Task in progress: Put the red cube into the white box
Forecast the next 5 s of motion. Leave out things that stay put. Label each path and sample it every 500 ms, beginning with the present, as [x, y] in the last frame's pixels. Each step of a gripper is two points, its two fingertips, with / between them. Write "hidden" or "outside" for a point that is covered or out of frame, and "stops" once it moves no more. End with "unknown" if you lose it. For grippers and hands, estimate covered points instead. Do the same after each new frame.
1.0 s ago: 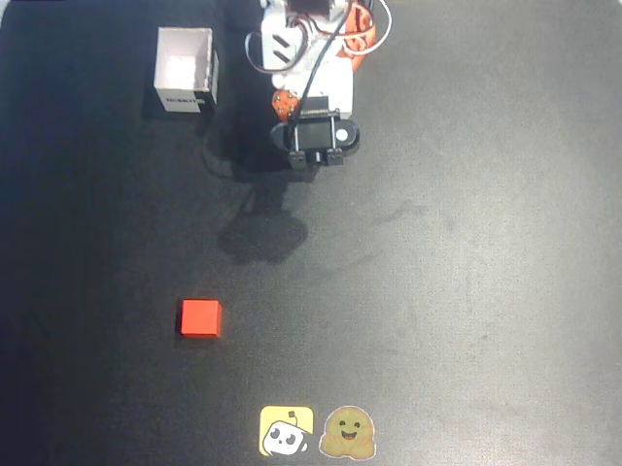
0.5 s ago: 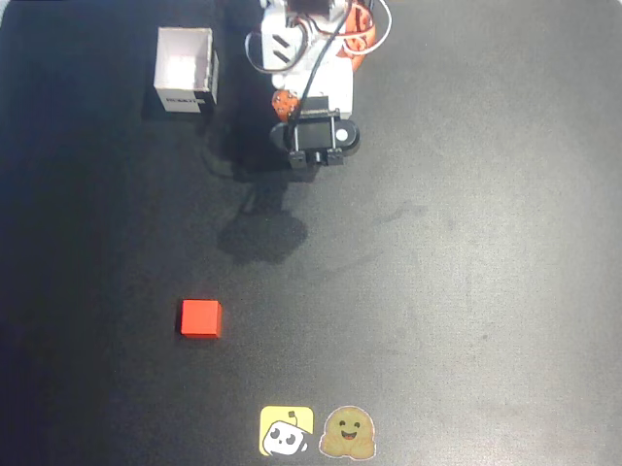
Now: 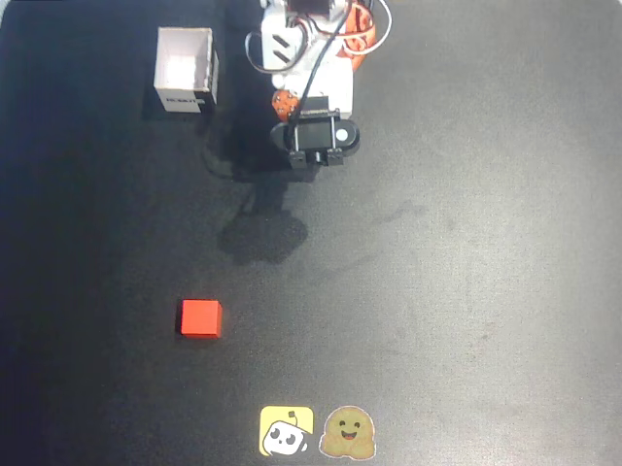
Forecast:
red cube: [201, 318] [201, 318] [201, 318] [201, 318] [201, 318] [201, 318] [201, 318] [201, 318] [201, 319] [203, 320] [173, 259]
gripper: [309, 169]/[309, 169] [309, 169]/[309, 169] [299, 167]/[299, 167] [258, 194]/[258, 194] [202, 260]/[202, 260] [204, 278]/[213, 259] [220, 266]/[229, 245] [212, 316]/[222, 289] [209, 340]/[222, 306] [214, 346]/[222, 325] [198, 309]/[209, 293]

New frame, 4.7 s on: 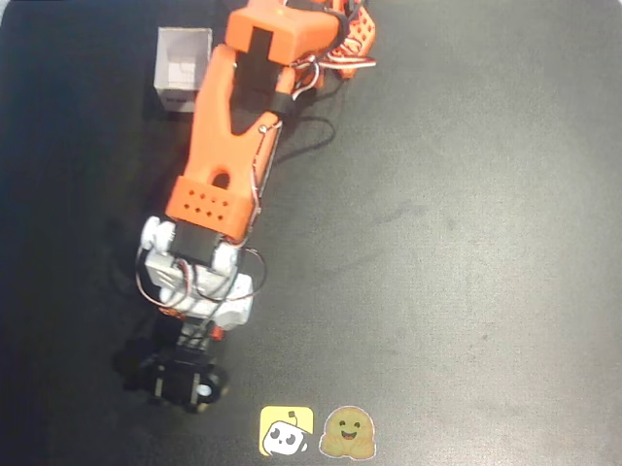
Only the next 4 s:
red cube: [204, 320] [152, 218] [150, 111] [172, 52] [182, 50] [183, 71] stops
gripper: [209, 345]/[216, 327] [165, 255]/[180, 240] [126, 104]/[147, 97] [158, 58]/[178, 54] [160, 47]/[208, 35] [146, 83]/[147, 82] [274, 186]/[274, 185] [302, 193]/[302, 193] [304, 170]/[304, 170]

